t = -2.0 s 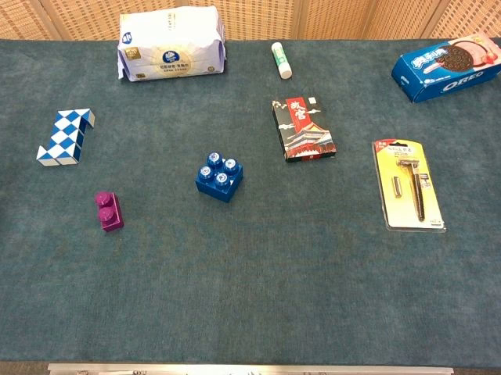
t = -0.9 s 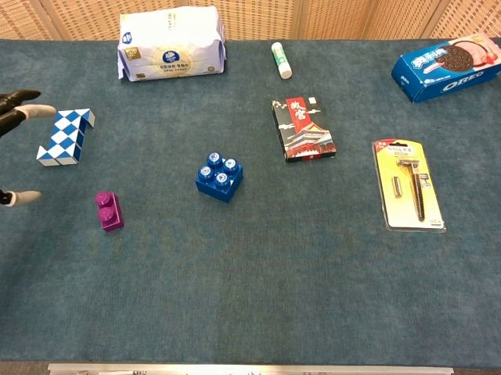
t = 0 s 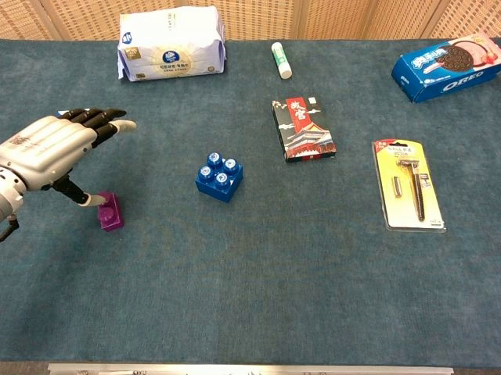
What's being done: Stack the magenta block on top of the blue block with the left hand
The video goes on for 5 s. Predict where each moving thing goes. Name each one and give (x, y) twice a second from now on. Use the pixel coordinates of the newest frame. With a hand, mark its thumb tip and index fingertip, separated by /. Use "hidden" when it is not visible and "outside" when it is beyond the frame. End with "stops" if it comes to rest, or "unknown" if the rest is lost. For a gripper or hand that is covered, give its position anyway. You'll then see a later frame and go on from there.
magenta two-stud block: (110, 212) (110, 212) (110, 212) (110, 212) (110, 212) (109, 212) (105, 212) (93, 212) (83, 211) (81, 209) (79, 208)
left robot hand: (105, 200)/(135, 126) (123, 206)/(156, 134) (140, 214)/(175, 145) (134, 218)/(168, 151) (125, 221)/(157, 150) (129, 215)/(159, 144) (119, 217)/(145, 147) (95, 220)/(119, 149) (74, 220)/(96, 147) (78, 219)/(100, 146) (77, 216)/(97, 144)

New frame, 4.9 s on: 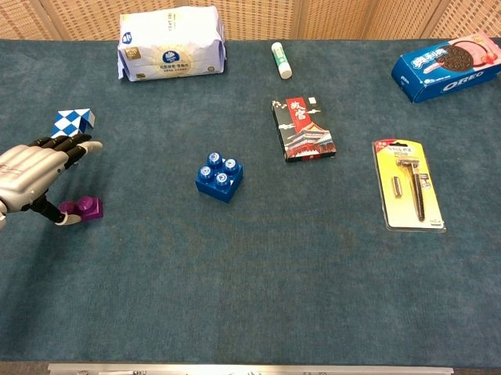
magenta two-stud block: (81, 209) (75, 204) (74, 203) (74, 203) (74, 203) (74, 203) (73, 205) (73, 204) (72, 194) (102, 173) (143, 159)
left robot hand: (80, 219)/(101, 147) (65, 206)/(83, 135) (61, 211)/(85, 150) (61, 205)/(83, 168) (55, 204)/(73, 179) (54, 205)/(68, 186) (55, 206)/(65, 190) (55, 205)/(64, 189) (54, 195)/(62, 180) (83, 171)/(93, 157) (125, 155)/(137, 142)

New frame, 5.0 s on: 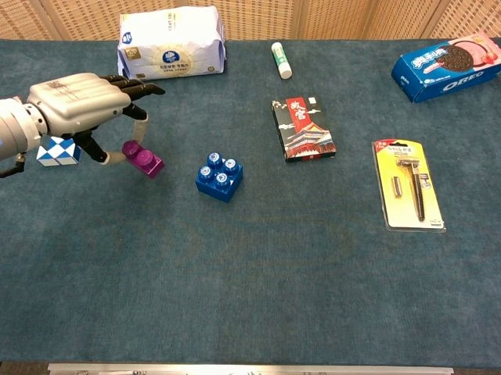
magenta two-stud block: (143, 159) (160, 157) (175, 164) (182, 159) (193, 162) (200, 166) (205, 172) (213, 175) (219, 181) (223, 184) (224, 186)
blue four-stud block: (219, 178) (219, 178) (219, 178) (219, 178) (219, 178) (219, 178) (219, 178) (220, 179) (224, 183) (227, 186) (229, 188)
left robot hand: (125, 155)/(137, 142) (143, 153)/(155, 140) (157, 161)/(168, 147) (166, 158)/(175, 143) (178, 161)/(185, 146) (185, 166)/(191, 151) (190, 171)/(196, 156) (198, 175)/(203, 160) (204, 180)/(210, 165) (208, 183)/(214, 168) (210, 186)/(219, 167)

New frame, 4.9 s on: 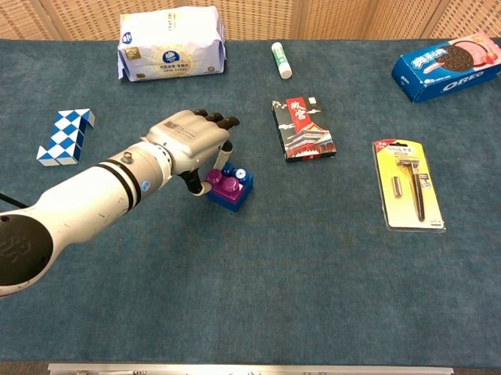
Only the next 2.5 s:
left robot hand: (211, 186)/(217, 170) (207, 184)/(229, 152) (145, 164)/(171, 120) (78, 151)/(104, 97) (5, 162)/(24, 106) outside

